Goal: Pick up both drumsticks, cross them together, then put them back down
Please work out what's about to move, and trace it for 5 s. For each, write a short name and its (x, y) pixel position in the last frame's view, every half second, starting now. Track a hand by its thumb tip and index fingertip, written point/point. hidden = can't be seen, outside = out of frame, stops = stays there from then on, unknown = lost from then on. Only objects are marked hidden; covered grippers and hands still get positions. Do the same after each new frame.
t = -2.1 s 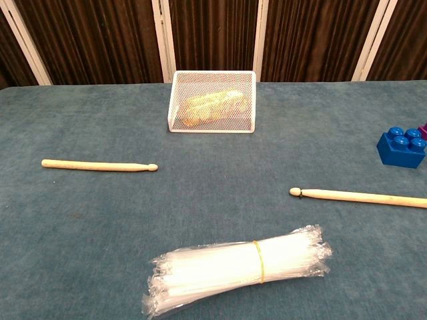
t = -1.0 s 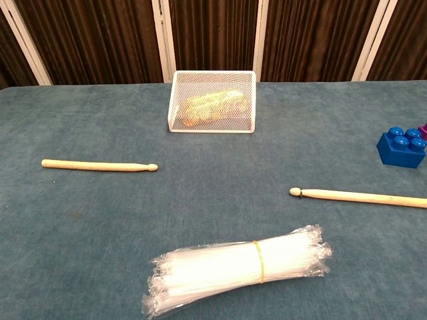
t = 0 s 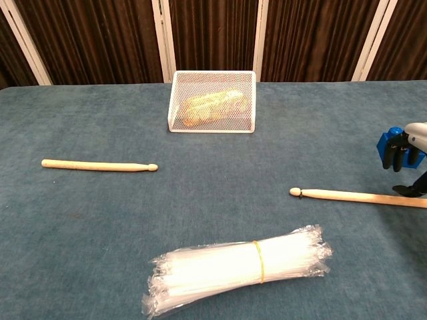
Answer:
wooden drumstick with black band: (363, 197) (363, 197) (363, 197) (363, 198) (363, 199) (363, 200) (363, 200) (364, 196) (371, 158) (383, 95) (394, 20)
right robot hand: (394, 188)/(386, 167) (399, 201)/(393, 183) (390, 205)/(388, 191) (390, 207)/(389, 193) (386, 207)/(386, 195) (382, 207)/(386, 198) (381, 209)/(385, 199) (380, 207)/(384, 196) (391, 174)/(393, 161) (409, 118)/(410, 102) (414, 47)/(420, 29)

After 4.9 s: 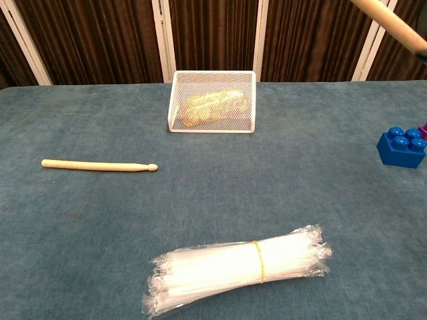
wooden drumstick with black band: (394, 25) (395, 0) hidden hidden hidden hidden hidden hidden hidden hidden hidden
left robot hand: outside outside (6, 155)/(21, 129) (32, 160)/(43, 140) (70, 165)/(74, 154) (70, 169)/(69, 160) (59, 168)/(56, 160) (71, 167)/(70, 159) (75, 173)/(71, 164) (76, 172)/(70, 163) (74, 167)/(69, 157)
right robot hand: (416, 55)/(422, 37) (406, 14)/(414, 0) outside outside outside outside outside outside outside outside outside

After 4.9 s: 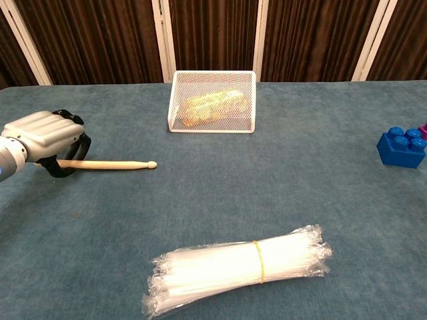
plain wooden drumstick: (95, 165) (99, 149) (108, 103) (128, 75) (154, 66) (180, 61) (204, 47) (213, 43) (219, 42) (201, 54) (130, 106)
wooden drumstick with black band: hidden hidden (367, 0) (329, 8) (290, 12) (284, 11) (276, 15) (270, 17) (265, 18) (276, 21) (308, 47)
left robot hand: (73, 170)/(68, 160) (79, 156)/(72, 145) (85, 123)/(79, 112) (105, 105)/(99, 95) (131, 101)/(124, 92) (155, 96)/(147, 88) (177, 84)/(167, 76) (188, 78)/(177, 72) (193, 76)/(181, 70) (176, 86)/(166, 78) (106, 125)/(100, 114)
right robot hand: outside outside (370, 8)/(376, 0) (344, 20)/(348, 9) (315, 29)/(319, 14) (308, 27)/(311, 11) (303, 32)/(306, 16) (298, 33)/(300, 18) (291, 33)/(294, 18) (301, 34)/(304, 20) (331, 59)/(334, 45)

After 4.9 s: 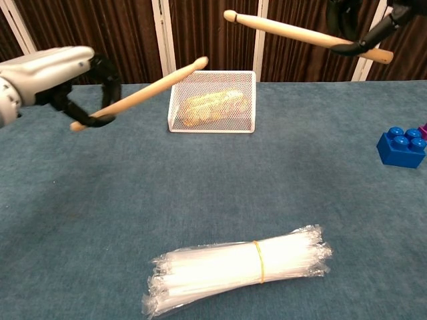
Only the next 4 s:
plain wooden drumstick: (138, 97) (96, 143) (82, 169) (80, 176) stops
wooden drumstick with black band: (308, 36) (310, 93) (296, 139) (291, 148) (298, 155) (308, 161) (314, 170) stops
left robot hand: (114, 117)/(107, 107) (73, 153)/(68, 143) (59, 175)/(54, 165) (57, 177)/(54, 168) (43, 174)/(55, 156) (15, 129)/(29, 108) outside outside outside
right robot hand: (331, 48)/(334, 33) (331, 104)/(332, 90) (317, 148)/(316, 134) (310, 157)/(310, 144) (315, 163)/(315, 151) (327, 168)/(327, 157) (340, 163)/(335, 158) (355, 146)/(344, 121) outside

